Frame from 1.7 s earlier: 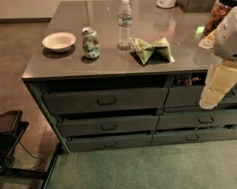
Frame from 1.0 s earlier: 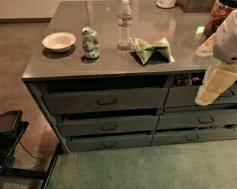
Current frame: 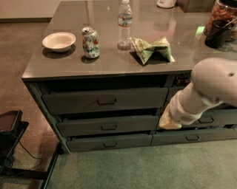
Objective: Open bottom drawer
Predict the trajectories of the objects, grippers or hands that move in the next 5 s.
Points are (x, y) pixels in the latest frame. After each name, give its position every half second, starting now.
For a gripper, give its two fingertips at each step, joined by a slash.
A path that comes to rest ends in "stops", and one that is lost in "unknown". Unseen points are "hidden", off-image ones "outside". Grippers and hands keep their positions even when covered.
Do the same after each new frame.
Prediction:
robot gripper: (160, 121)/(160, 127) (160, 122)/(159, 127) (158, 128)/(158, 133) (148, 143)/(148, 147) (143, 151)/(143, 155) (141, 155)/(141, 159) (137, 155)/(137, 159) (133, 154)/(133, 158) (132, 154)/(133, 158) (131, 154)/(132, 158) (131, 151)/(131, 157)

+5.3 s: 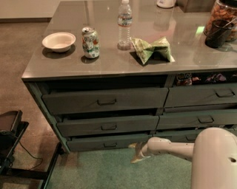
robot gripper: (129, 147)/(131, 162) (129, 138)/(132, 167) (128, 135)/(131, 166) (127, 135)/(130, 164) (126, 134)/(129, 161) (126, 133)/(128, 159) (127, 134)/(129, 159) (129, 134)/(130, 160) (129, 134)/(131, 160) (128, 134)/(129, 154) (128, 136)/(128, 151)

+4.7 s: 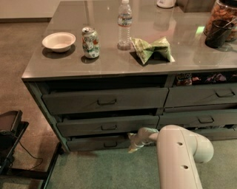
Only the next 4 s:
dark gray drawer with black handle: (110, 140) (110, 142) (110, 144) (110, 144) (110, 144) (110, 145) (110, 145) (110, 146) (110, 148)
robot gripper: (128, 134)/(129, 152) (128, 136)/(128, 150) (128, 138)/(127, 148) (128, 138)/(127, 148) (127, 138)/(127, 148) (128, 139)/(128, 151) (130, 139)/(131, 159) (132, 139)/(135, 167) (134, 143)/(136, 172)

